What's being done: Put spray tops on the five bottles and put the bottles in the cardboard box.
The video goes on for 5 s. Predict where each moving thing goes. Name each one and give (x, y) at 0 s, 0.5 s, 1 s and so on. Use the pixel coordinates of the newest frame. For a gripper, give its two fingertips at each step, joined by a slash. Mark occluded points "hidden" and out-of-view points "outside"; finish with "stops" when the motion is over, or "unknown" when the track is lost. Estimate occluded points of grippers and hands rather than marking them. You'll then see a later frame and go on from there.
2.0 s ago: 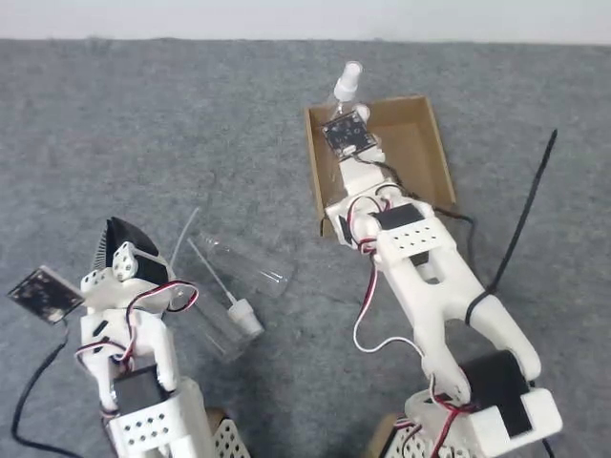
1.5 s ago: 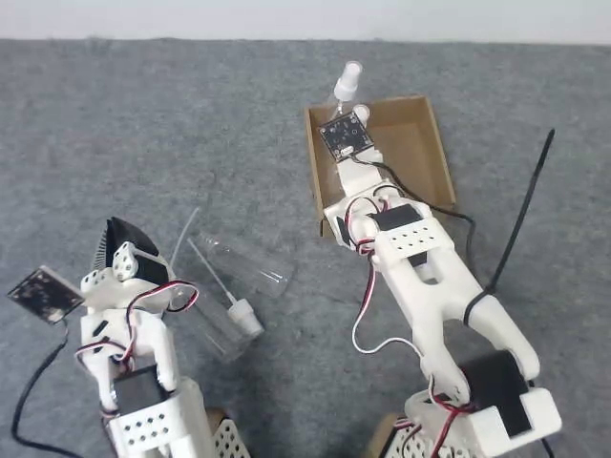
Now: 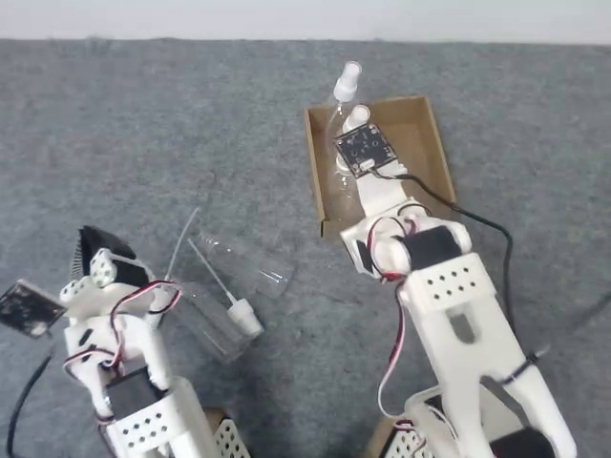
clear plastic bottle: (246, 264) (246, 264) (246, 264) (246, 264) (246, 264) (246, 264) (246, 264) (246, 264) (246, 264) (249, 258) (253, 250)
left gripper: (79, 231)/(85, 226) (42, 244)/(48, 238) (34, 246)/(40, 240) (28, 248)/(34, 242) (24, 250)/(29, 243) stops
right gripper: (346, 227)/(393, 206) (356, 241)/(406, 219) (367, 241)/(422, 216) (358, 251)/(414, 222) (336, 269)/(390, 232) (306, 296)/(351, 240) (277, 305)/(323, 235) (260, 303)/(305, 233) (252, 303)/(289, 239) (250, 299)/(285, 248) (250, 294)/(284, 257)

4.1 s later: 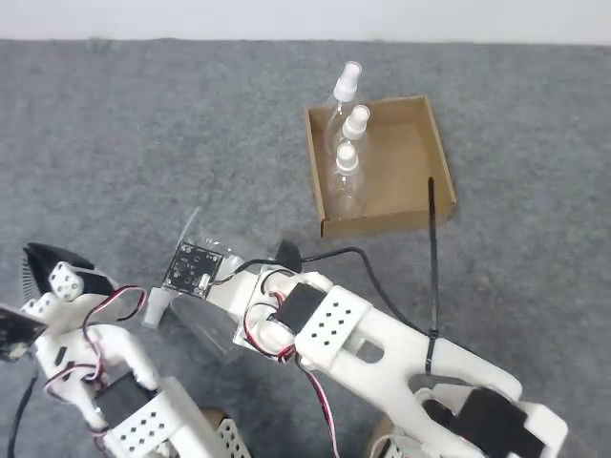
clear plastic bottle: (246, 264) (250, 256) (254, 248) (258, 240) (257, 243) (257, 243) hidden hidden hidden hidden (257, 250)
right gripper: (250, 303)/(285, 240) (250, 298)/(285, 250) (250, 293)/(284, 259) (250, 288)/(284, 268) (260, 296)/(290, 275) (268, 297)/(298, 274) (264, 284)/(294, 262) (246, 262)/(276, 240) (223, 242)/(255, 220) (220, 234)/(253, 213) (223, 232)/(256, 211)

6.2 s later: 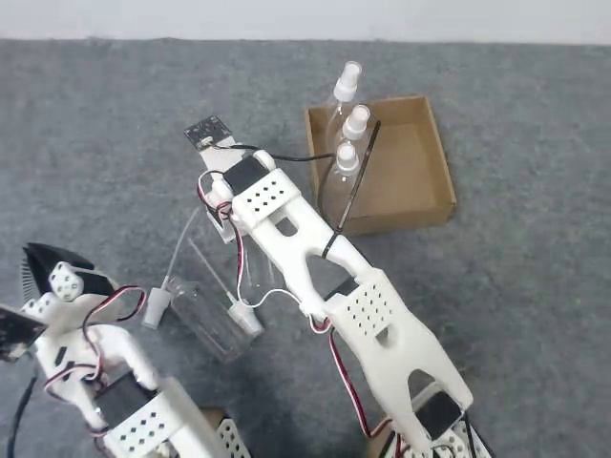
clear plastic bottle: (257, 250) hidden hidden hidden hidden hidden (304, 305) hidden hidden hidden hidden
right gripper: (240, 239)/(270, 221) (250, 255)/(279, 236) (255, 260)/(284, 241) (266, 281)/(293, 260) (272, 296)/(299, 274) (278, 312)/(305, 288) (284, 328)/(310, 302) (295, 328)/(319, 302) (292, 322)/(317, 297) (290, 324)/(315, 299) (292, 329)/(317, 303)

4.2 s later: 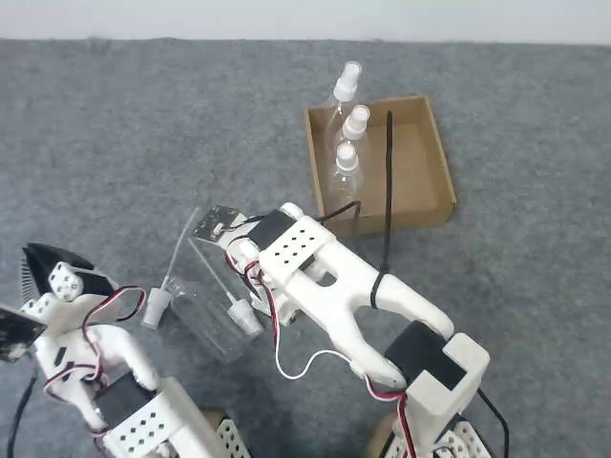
white spray top with tube: (168, 277) (168, 277) (168, 277) (168, 277) (168, 277) (168, 277) (168, 277) (168, 277) (168, 277) (168, 277) (146, 273)
left gripper: (24, 249)/(29, 243) (24, 249)/(29, 243) (24, 249)/(29, 243) (23, 249)/(28, 243) (45, 259)/(65, 243) (78, 265)/(116, 243) (101, 268)/(146, 249) (112, 279)/(157, 266) (126, 296)/(171, 288) (139, 315)/(181, 314) (132, 305)/(154, 300)
right gripper: (288, 322)/(314, 297) (291, 326)/(316, 301) (293, 326)/(318, 301) (298, 325)/(324, 300) (303, 324)/(329, 300) (306, 315)/(332, 291) (307, 307)/(334, 284) (308, 305)/(335, 282) (311, 300)/(338, 277) stops

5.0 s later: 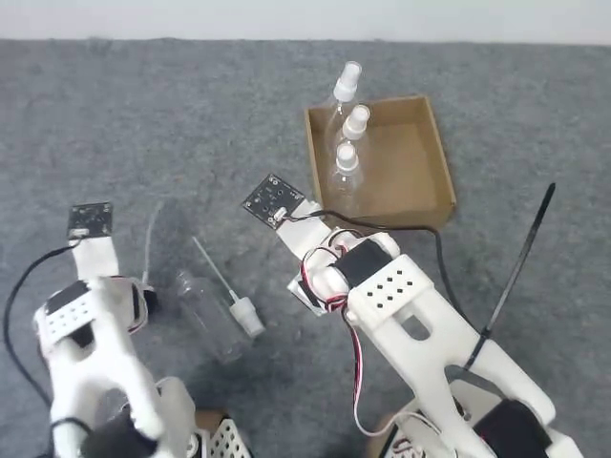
white spray top with tube: (146, 273) (101, 281) (102, 281) (102, 278) hidden (111, 291) (114, 298) (111, 292) stops
left gripper: (132, 305)/(154, 300) (93, 294)/(113, 283) (98, 301)/(123, 293) (99, 303)/(122, 293) (100, 303)/(117, 288) (115, 305)/(124, 285) (126, 308)/(130, 287) (122, 301)/(123, 280) (119, 300)/(130, 268) (114, 296)/(148, 259) (112, 291)/(160, 263)

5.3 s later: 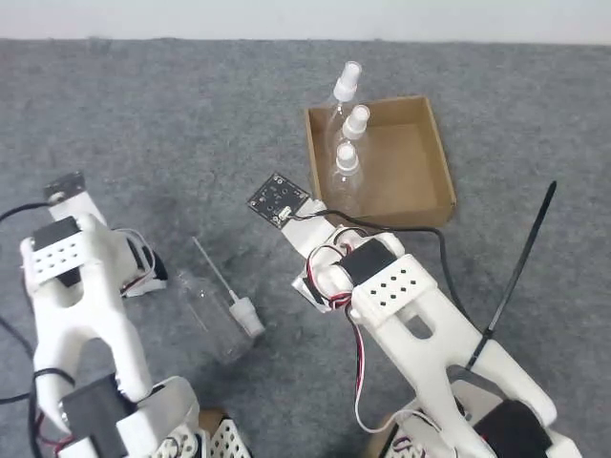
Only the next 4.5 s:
white spray top with tube: (111, 289) (111, 289) (111, 289) (111, 289) (112, 290) (115, 293) (113, 291) (109, 289) (96, 282) (89, 268)
left gripper: (111, 289)/(165, 271) (112, 281)/(164, 292) (115, 274)/(155, 310) (117, 274)/(145, 310) (123, 278)/(146, 306) (127, 277)/(139, 299) (129, 282)/(143, 304) (128, 293)/(145, 310) (117, 305)/(137, 311) (104, 302)/(126, 298)

